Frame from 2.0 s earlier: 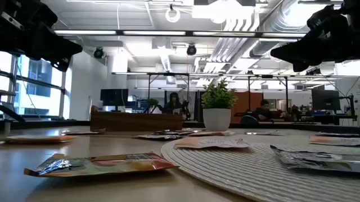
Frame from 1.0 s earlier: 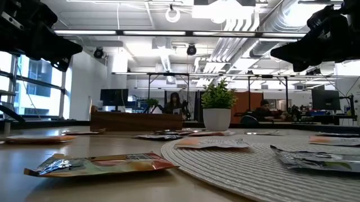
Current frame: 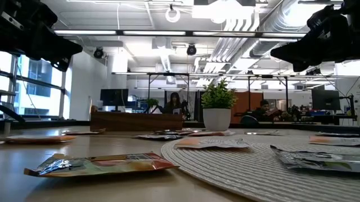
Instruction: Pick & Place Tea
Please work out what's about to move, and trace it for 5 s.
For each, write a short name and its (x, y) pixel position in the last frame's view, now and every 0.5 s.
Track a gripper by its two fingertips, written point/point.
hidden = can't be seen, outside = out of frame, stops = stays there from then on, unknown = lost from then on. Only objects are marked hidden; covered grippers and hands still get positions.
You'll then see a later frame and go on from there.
robot's left gripper: (80, 49)/(80, 49) (80, 49)/(80, 49) (80, 49)/(80, 49) (80, 49)/(80, 48) (80, 49)/(80, 49) (80, 49)/(80, 49) (83, 43)/(83, 43) (91, 51)/(91, 51) (93, 50)/(94, 44) (96, 54)/(98, 47) (97, 45)/(99, 37)
robot's right gripper: (271, 53)/(270, 54) (271, 53)/(270, 54) (271, 53)/(270, 54) (271, 53)/(270, 54) (271, 53)/(270, 54) (271, 53)/(270, 54) (271, 53)/(270, 54) (270, 43)/(270, 44) (262, 61)/(263, 66) (269, 112)/(275, 116) (265, 132)/(273, 135)

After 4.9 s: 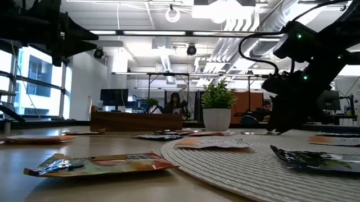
orange tea packet: (260, 133) (255, 133) (236, 123) (179, 86) (171, 108) (168, 116) stops
robot's left gripper: (97, 45)/(99, 37) (97, 45)/(99, 37) (97, 45)/(98, 37) (97, 45)/(98, 38) (97, 47)/(99, 39) (97, 50)/(98, 43) stops
robot's right gripper: (268, 133)/(276, 136) (263, 135)/(269, 137) (232, 103)/(232, 103) (175, 71)/(175, 71) (160, 102)/(160, 102) (156, 105)/(156, 103) (165, 87)/(164, 83) (193, 114)/(194, 113) (198, 125)/(200, 123) (200, 131)/(204, 129) (200, 132)/(201, 132)

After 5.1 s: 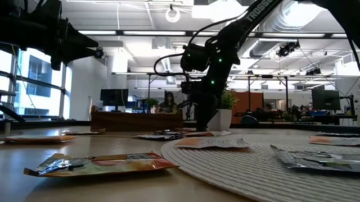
orange tea packet: (191, 131) (193, 126) (161, 101) (162, 108) (163, 114) (164, 118) stops
orange tea packet: (84, 132) (84, 132) (84, 132) (84, 132) (84, 132) (84, 132) (84, 132) (84, 132) (92, 130) (128, 103) (148, 80)
robot's left gripper: (97, 52)/(98, 45) (97, 52)/(98, 45) (97, 52)/(98, 45) (97, 52)/(98, 44) (97, 52)/(98, 44) (97, 70)/(99, 65) (89, 109)/(90, 108) (85, 130)/(86, 130) (88, 134)/(88, 134) (139, 96)/(139, 96) (152, 71)/(153, 71)
robot's right gripper: (200, 132)/(200, 132) (193, 115)/(193, 115) (165, 90)/(165, 89) (172, 96)/(172, 96) (169, 98)/(169, 96) (156, 80)/(156, 76) (197, 86)/(196, 83) (236, 102)/(234, 99) (194, 76)/(194, 77) (166, 72)/(169, 76) (164, 63)/(166, 67)

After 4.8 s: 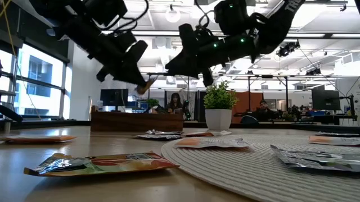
orange tea packet: (146, 85) (152, 72) (155, 65) (156, 65) (157, 61) (157, 67) (165, 82) (168, 95) (168, 112) (167, 114) (166, 117)
robot's left gripper: (146, 83)/(146, 82) (152, 70)/(152, 70) (156, 63)/(156, 62) (156, 64)/(156, 63) (158, 58)/(158, 58) (156, 65)/(156, 65) (155, 68)/(159, 66) (150, 55)/(155, 52) (148, 57)/(153, 55) (148, 57)/(153, 54) (151, 63)/(154, 58)
robot's right gripper: (165, 67)/(167, 70) (160, 54)/(162, 57) (162, 56)/(164, 60) (165, 58)/(167, 60) (164, 61)/(167, 63) (166, 63)/(166, 64) (172, 77)/(172, 77) (172, 89)/(172, 89) (168, 101)/(168, 101) (161, 94)/(163, 92) (174, 92)/(173, 91)

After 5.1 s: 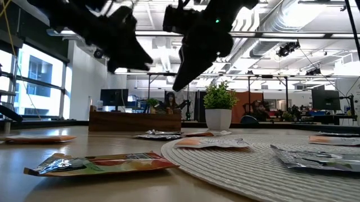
orange tea packet: (166, 117) (166, 117) (166, 117) (166, 117) (166, 117) (166, 117) (166, 117) (164, 117) (163, 117) (160, 117) (155, 117)
silver and green tea packet: (165, 133) (165, 133) (165, 133) (162, 129) (143, 105) (118, 88) (114, 103) (111, 101) (109, 102) (103, 105) (104, 92)
wooden tea box: (135, 121) (135, 121) (135, 121) (135, 121) (135, 121) (135, 121) (135, 121) (132, 121) (131, 121) (128, 121) (122, 121)
robot's left gripper: (148, 72)/(151, 64) (142, 118)/(149, 112) (145, 132)/(153, 126) (148, 129)/(156, 123) (153, 113)/(154, 113) (108, 81)/(109, 81) (105, 101)/(105, 101) (97, 102)/(97, 102) (99, 88)/(99, 88) (92, 104)/(92, 104) (96, 85)/(96, 85)
robot's right gripper: (176, 92)/(176, 91) (178, 117)/(179, 117) (183, 128)/(183, 128) (179, 134)/(179, 134) (185, 123)/(185, 123) (190, 95)/(190, 95) (188, 95)/(188, 95) (167, 94)/(167, 94) stops

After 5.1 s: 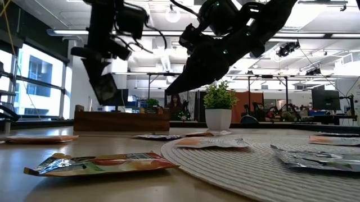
silver and green tea packet: (105, 88) (98, 104) (93, 96) (93, 102) (94, 114) (96, 119) stops
purple foil tea packet: (159, 137) (159, 137) (159, 137) (159, 137) (159, 137) (159, 137) (156, 137) (149, 136) (148, 135) (149, 125) (143, 113)
robot's left gripper: (94, 86)/(94, 86) (85, 98)/(85, 98) (82, 91)/(82, 91) (82, 98)/(82, 98) (86, 99)/(82, 100) (102, 86)/(100, 89) (122, 54)/(123, 53) (121, 76)/(122, 73) (118, 76)/(120, 74) (114, 82)/(118, 78) (126, 98)/(130, 94)
robot's right gripper: (166, 93)/(166, 93) (167, 94)/(167, 95) (167, 94)/(167, 95) (167, 94)/(167, 95) (167, 94)/(167, 95) (167, 91)/(165, 93) (151, 89)/(150, 91) (154, 137)/(152, 136) (157, 152)/(157, 152) (153, 115)/(153, 115) (142, 102)/(142, 102)

